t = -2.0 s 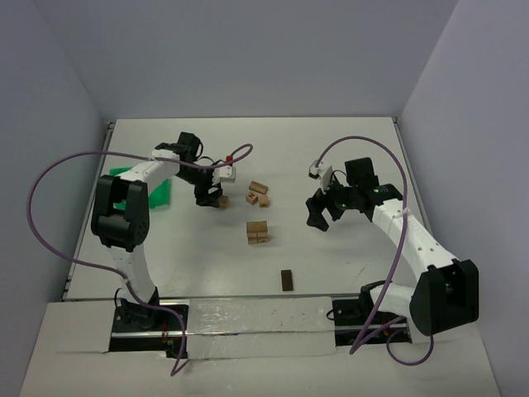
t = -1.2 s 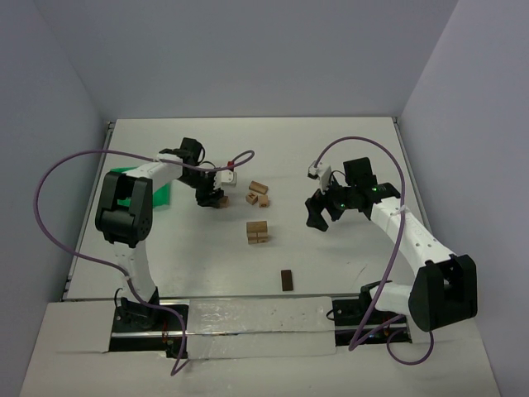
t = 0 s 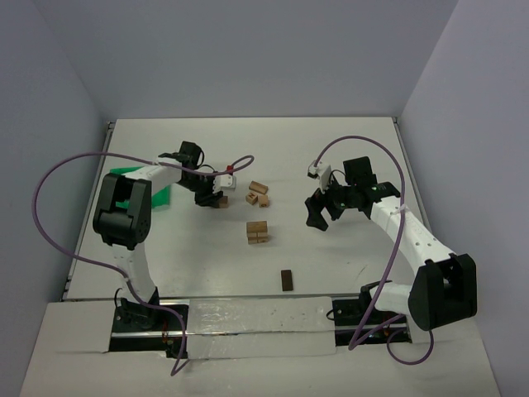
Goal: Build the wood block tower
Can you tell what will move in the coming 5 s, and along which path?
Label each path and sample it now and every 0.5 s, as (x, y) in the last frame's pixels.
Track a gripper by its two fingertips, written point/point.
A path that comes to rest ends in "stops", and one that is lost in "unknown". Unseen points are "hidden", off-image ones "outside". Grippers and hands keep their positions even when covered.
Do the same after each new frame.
light wood block: (219, 202) (219, 196) (226, 184) (247, 202) (253, 222) stops
left gripper: (218, 207)/(222, 197) (218, 201)/(221, 191) (225, 190)/(227, 179) (246, 208)/(248, 197) (250, 228)/(255, 216) (254, 230)/(260, 217) (256, 231)/(262, 217) (257, 230)/(263, 218) (257, 230)/(263, 218) (257, 229)/(263, 218) (259, 235)/(269, 220)
right gripper: (308, 223)/(326, 230) (308, 223)/(326, 230) (308, 222)/(326, 229) (312, 218)/(329, 225) (315, 214)/(331, 222) stops

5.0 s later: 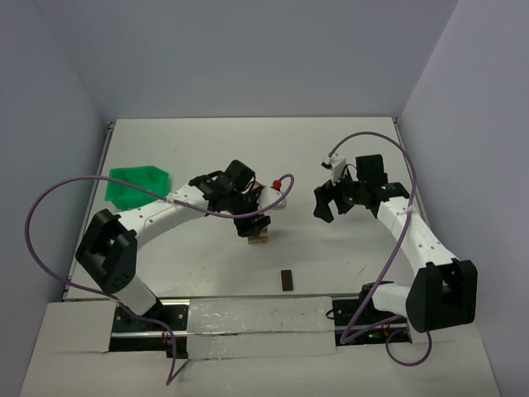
dark brown wood block: (287, 280) (287, 280) (287, 280) (287, 280) (287, 280) (287, 280) (287, 280) hidden hidden hidden (285, 234)
left gripper: (259, 235)/(269, 220) (257, 213)/(261, 201) (234, 219)/(238, 213) (224, 219)/(228, 215) (213, 206)/(215, 203) (203, 208)/(205, 205) (203, 205)/(205, 202) (205, 208)/(207, 205) (205, 213)/(207, 209) (205, 215)/(206, 212) (197, 200)/(199, 197)
right gripper: (315, 214)/(331, 222) (315, 210)/(331, 219) (300, 209)/(316, 219) (295, 210)/(311, 221) (300, 222)/(317, 233) (311, 249)/(334, 253) (289, 254)/(320, 265) (280, 280)/(315, 286) (280, 285)/(305, 288) (279, 282)/(296, 284) (280, 251)/(293, 253)

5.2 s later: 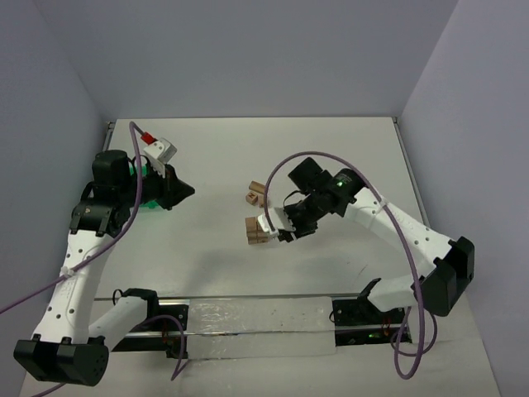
dark brown wood block: (285, 234) (293, 196) (287, 188) (287, 187) (287, 187) (287, 187) (285, 176) (269, 192) (261, 206) (258, 216) (256, 217)
left gripper: (193, 194)/(195, 190) (190, 181)/(192, 178) (185, 175)/(188, 172) (186, 173)/(188, 170) (186, 172)/(188, 169) (188, 173)/(190, 169) (193, 174)/(195, 170) stops
right gripper: (281, 237)/(293, 238) (287, 193)/(301, 200) (281, 183)/(295, 192) (279, 181)/(294, 190) (279, 180)/(295, 189) (280, 181)/(295, 189) (280, 170)/(294, 179) (264, 186)/(277, 193) (255, 200)/(268, 207) (252, 211)/(267, 217) (250, 212)/(265, 218)

